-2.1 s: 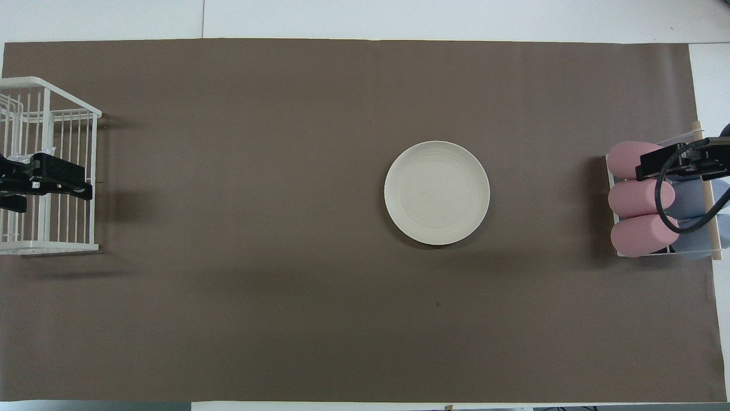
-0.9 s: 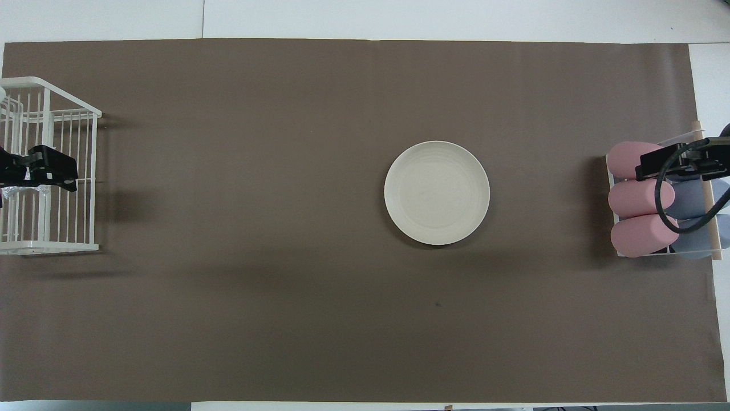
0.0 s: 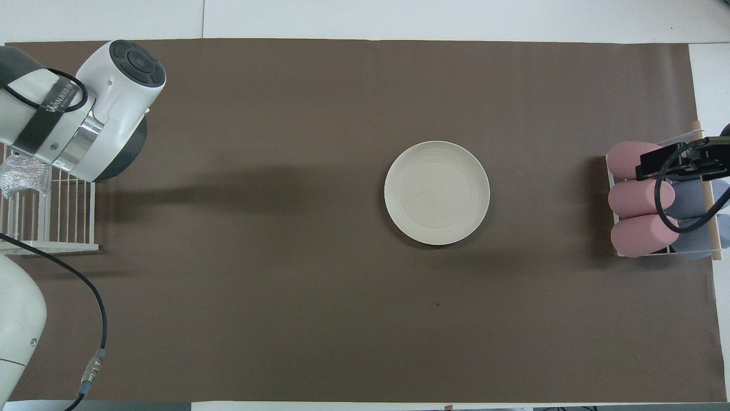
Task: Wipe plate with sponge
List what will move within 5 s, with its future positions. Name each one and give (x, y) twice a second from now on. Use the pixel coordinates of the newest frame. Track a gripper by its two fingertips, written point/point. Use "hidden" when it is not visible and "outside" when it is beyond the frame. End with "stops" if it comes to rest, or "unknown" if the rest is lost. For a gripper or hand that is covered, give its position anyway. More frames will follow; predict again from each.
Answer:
silver mesh sponge: (24, 176) (24, 176) (24, 178) (37, 180) (74, 188) (129, 197) (206, 212) (263, 250) (291, 298) (284, 321) (278, 324)
robot's left gripper: (76, 161)/(16, 147) (71, 159)/(16, 142) (37, 160)/(32, 159) (42, 157)/(39, 156) (82, 172)/(79, 173) (107, 180)/(105, 182) (186, 197)/(186, 198) (256, 243)/(255, 244) (274, 288)/(275, 289) (270, 302)/(271, 303) (269, 307)/(269, 307)
robot's right gripper: (704, 172)/(641, 172) (704, 172)/(641, 172) (703, 172)/(641, 172) (703, 173)/(640, 172) (702, 175)/(639, 172) (686, 195)/(623, 178) (615, 220)/(557, 185) (468, 287)/(438, 225) (361, 317)/(358, 250) (312, 351)/(314, 286) (292, 354)/(296, 290)

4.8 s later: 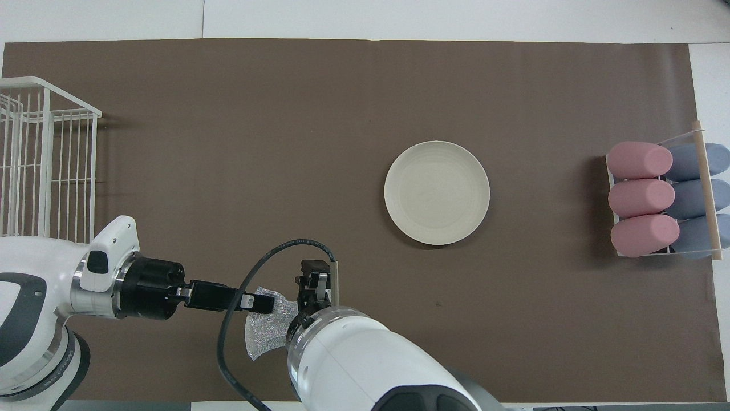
silver mesh sponge: (281, 323) (275, 325) (278, 323) (310, 297) (387, 229) (412, 215) (436, 203) (418, 205) (405, 206) (427, 195) (428, 195)
robot's left gripper: (270, 305)/(270, 305) (267, 307)/(268, 307) (269, 310)/(270, 310) (256, 313)/(259, 312) (244, 300)/(227, 299) (213, 283)/(180, 282) (202, 272)/(163, 269) stops
robot's right gripper: (292, 351)/(296, 286) (294, 338)/(295, 305) (296, 323)/(296, 317) (340, 281)/(339, 275) (403, 212)/(401, 208) (417, 210)/(416, 206) (442, 194)/(440, 190) (441, 192)/(439, 188) (403, 204)/(402, 200) (438, 186)/(436, 182) (437, 187)/(435, 183)

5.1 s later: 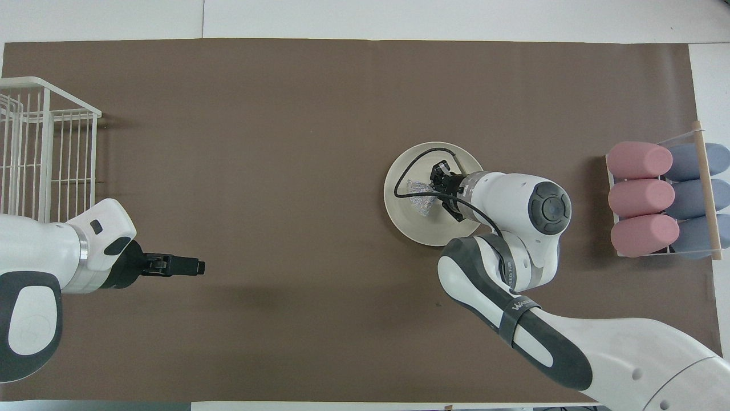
silver mesh sponge: (428, 195) (394, 210) (392, 210) (367, 222) (343, 242) (318, 269) (319, 269) (322, 268) (325, 269) (324, 272) (320, 276)
robot's left gripper: (200, 267)/(161, 266) (200, 267)/(160, 265) (198, 263)/(159, 263) (229, 250)/(202, 263) (236, 247)/(232, 270) (256, 252)/(256, 280) (282, 254)/(277, 286) (301, 264)/(298, 281) (301, 272)/(301, 274) (300, 272)/(300, 274) (293, 272)/(292, 274)
robot's right gripper: (430, 190)/(429, 186) (399, 206)/(398, 203) (392, 204)/(390, 200) (374, 229)/(372, 223) (353, 262)/(352, 255) (334, 283)/(333, 276) (336, 280)/(335, 274) (337, 280)/(336, 273) (338, 278)/(337, 272) (369, 291)/(348, 242) (480, 252)/(428, 213)

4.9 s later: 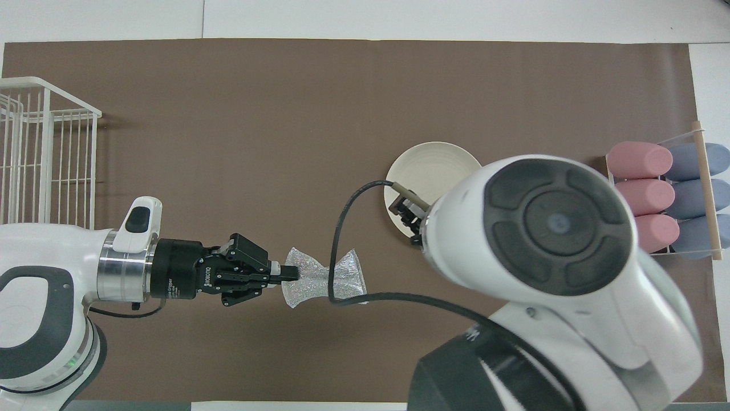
silver mesh sponge: (323, 277) (301, 267) (279, 261) (217, 270) (128, 273) (40, 240) (13, 194) hidden hidden hidden (23, 191)
robot's left gripper: (295, 273)/(295, 275) (272, 260)/(271, 261) (259, 255)/(258, 256) (206, 262)/(203, 263) (121, 259)/(118, 260) (47, 220)/(44, 220) (20, 175)/(17, 175) (21, 173)/(19, 173) (33, 176)/(27, 176) (59, 178)/(10, 170) (70, 180)/(16, 173)
robot's right gripper: (459, 263)/(410, 221) (614, 200)/(550, 181) (671, 182)/(606, 181) (695, 182)/(631, 183) (726, 187)/(662, 189) (724, 185)/(660, 184) (722, 189)/(658, 185) (721, 189)/(658, 185) (718, 192)/(654, 189) (709, 191)/(646, 189) (710, 191)/(646, 189)

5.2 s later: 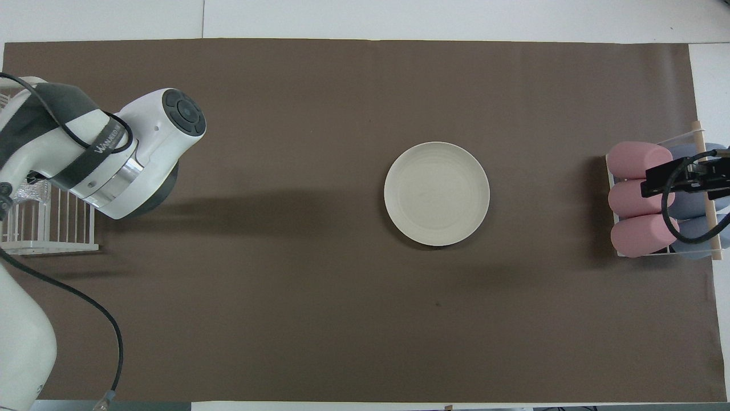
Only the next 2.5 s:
robot's left gripper: (85, 180)/(28, 178) (87, 184)/(18, 195) (68, 198)/(2, 219) (73, 200)/(8, 221) (94, 184)/(31, 199) (88, 186)/(25, 198)

